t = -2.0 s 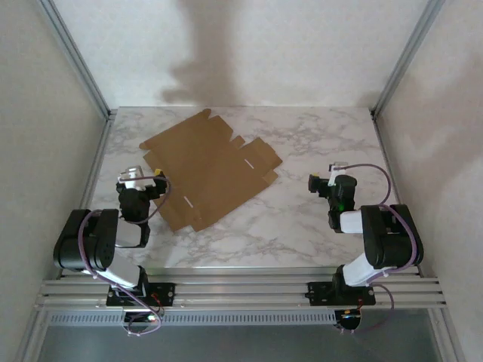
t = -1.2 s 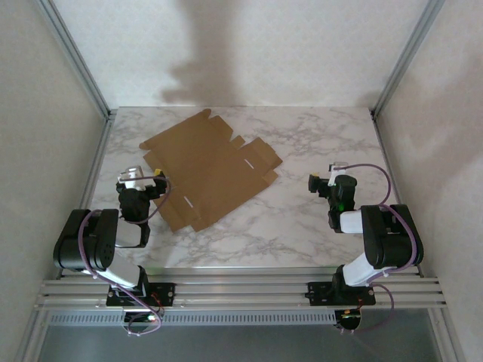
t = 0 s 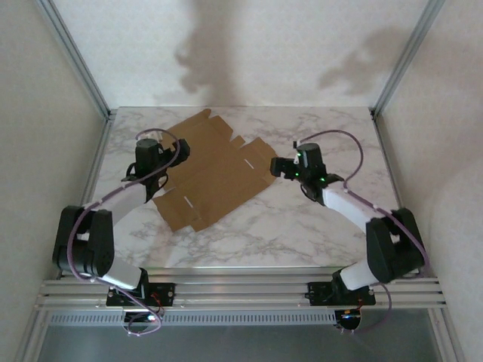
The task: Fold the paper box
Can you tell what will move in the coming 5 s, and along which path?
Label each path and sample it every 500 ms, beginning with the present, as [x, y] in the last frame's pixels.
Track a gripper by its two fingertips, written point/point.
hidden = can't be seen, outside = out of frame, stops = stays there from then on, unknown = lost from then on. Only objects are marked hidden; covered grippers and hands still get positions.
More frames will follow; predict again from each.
brown cardboard box blank: [209, 168] [209, 168] [209, 168] [209, 168] [220, 177] [245, 183] [245, 186] [245, 188] [247, 191] [249, 194] [251, 196]
robot's left gripper: [162, 153]/[183, 144] [179, 147]/[198, 137] [179, 151]/[198, 141] [178, 154]/[197, 144] [182, 175]/[202, 164] [219, 203]/[238, 194] [243, 196]/[262, 190] [214, 178]/[235, 173] [208, 191]/[230, 188] [236, 220]/[257, 215] [235, 196]/[254, 189]
robot's right gripper: [275, 163]/[300, 165] [232, 179]/[254, 185] [194, 195]/[218, 200] [195, 203]/[219, 208] [231, 192]/[253, 202] [264, 167]/[285, 179] [264, 150]/[284, 161] [276, 180]/[296, 192] [276, 181]/[296, 194] [270, 159]/[289, 172] [261, 153]/[282, 161]

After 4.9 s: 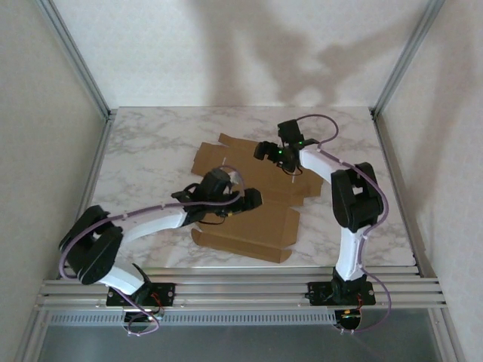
robot's left gripper: [240, 207]/[260, 200] [208, 161]/[226, 155] [185, 153]/[203, 146] [192, 154]/[206, 150] [196, 155]/[207, 152] [202, 155]/[209, 153] [206, 158]/[211, 157] [211, 147]/[216, 147] [215, 144]/[220, 144] [216, 145]/[222, 145] [218, 142]/[220, 142]
robot's right gripper: [259, 155]/[280, 164] [261, 171]/[283, 176] [266, 178]/[288, 180] [264, 187]/[285, 190] [265, 189]/[286, 193] [260, 195]/[280, 199] [258, 204]/[279, 208] stops

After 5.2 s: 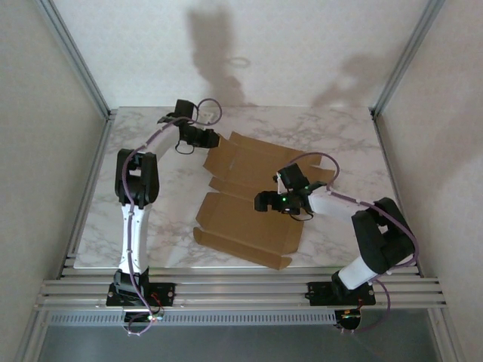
brown cardboard box blank: [259, 198] [262, 203] [268, 205] [265, 206] [257, 205] [248, 220] [246, 222] [246, 223] [246, 224] [244, 221] [241, 218]
robot's left gripper: [219, 144]/[221, 144] [225, 136]/[227, 136] [230, 140]/[231, 142] [230, 140]/[231, 142] [231, 131]/[232, 133] [229, 128]/[233, 132] [225, 146]/[233, 148] [228, 158]/[235, 159] [234, 159]/[235, 159] [237, 156]/[237, 156] [231, 147]/[231, 147]
robot's right gripper: [258, 206]/[280, 208] [271, 163]/[291, 160] [280, 144]/[299, 138] [281, 147]/[297, 145] [280, 151]/[287, 150] [280, 155]/[288, 155] [277, 174]/[287, 174] [276, 175]/[286, 176] [276, 175]/[287, 176] [284, 160]/[298, 160] [284, 165]/[296, 167]

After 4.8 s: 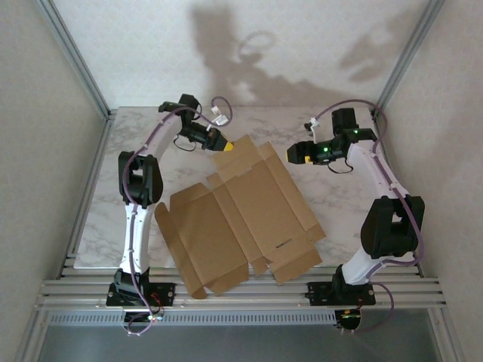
brown cardboard box blank: [241, 217] [241, 219] [238, 219] [246, 213] [252, 214] [258, 215] [265, 216] [265, 220] [261, 226] [258, 230] [258, 230]
robot's left gripper: [233, 147]/[233, 148] [231, 148]/[231, 148] [231, 147]/[231, 148] [227, 138]/[232, 143] [225, 145]/[237, 149] [238, 159]/[252, 163] [244, 174]/[257, 178] [248, 188]/[258, 191] [247, 192]/[258, 195] [242, 189]/[256, 191] [232, 179]/[244, 179]
robot's right gripper: [287, 158]/[301, 159] [279, 171]/[290, 173] [275, 177]/[277, 177] [283, 172]/[283, 172] [289, 165]/[289, 165] [290, 169]/[291, 169] [292, 169]/[292, 169] [291, 171]/[291, 171] [283, 177]/[283, 176] [279, 179]/[279, 179] [279, 178]/[279, 178]

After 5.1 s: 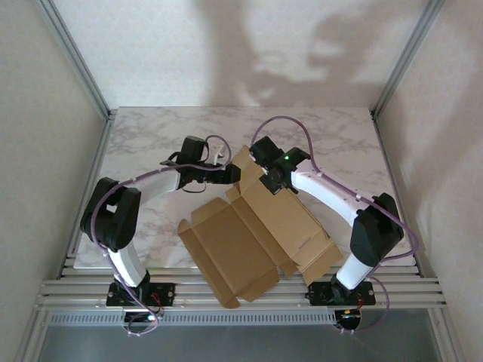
brown cardboard box blank: [258, 230] [259, 230] [260, 230] [261, 227] [263, 223] [267, 222] [273, 227] [277, 230] [279, 228] stops
robot's left gripper: [229, 176]/[242, 176] [221, 155]/[235, 161] [235, 155]/[241, 160] [238, 157]/[238, 157] [239, 158]/[239, 158] [234, 164]/[234, 164] [229, 174]/[230, 174] [230, 178]/[230, 178] [230, 178]/[230, 178] [231, 179]/[231, 179] [233, 181]/[233, 181]
robot's right gripper: [279, 178]/[279, 178] [279, 177]/[279, 177] [278, 176]/[278, 176] [276, 169]/[276, 169] [274, 158]/[274, 158] [269, 160]/[270, 159] [267, 168]/[275, 160] [262, 177]/[277, 165] [262, 186]/[275, 180] [264, 242]/[264, 242] [259, 240]/[259, 240]

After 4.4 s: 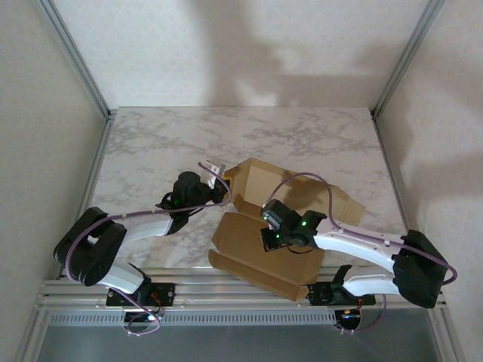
brown cardboard box blank: [281, 226] [277, 225] [274, 225] [271, 224] [269, 223] [267, 223] [264, 220] [267, 215] stops
robot's left gripper: [230, 178]/[230, 179] [232, 181]/[232, 181] [235, 182]/[236, 182] [232, 182]/[232, 182] [230, 185]/[230, 186] [229, 184]/[229, 184] [226, 187]/[226, 188] [229, 184]/[230, 185] stops
robot's right gripper: [266, 240]/[266, 240] [260, 241]/[260, 241] [254, 237]/[254, 237] [250, 232]/[250, 232] [248, 230]/[248, 230] [247, 229]/[247, 229] [247, 226]/[247, 226] [251, 218]/[251, 218] [246, 212]/[246, 212] [261, 145]/[262, 145] [254, 153]/[256, 153]

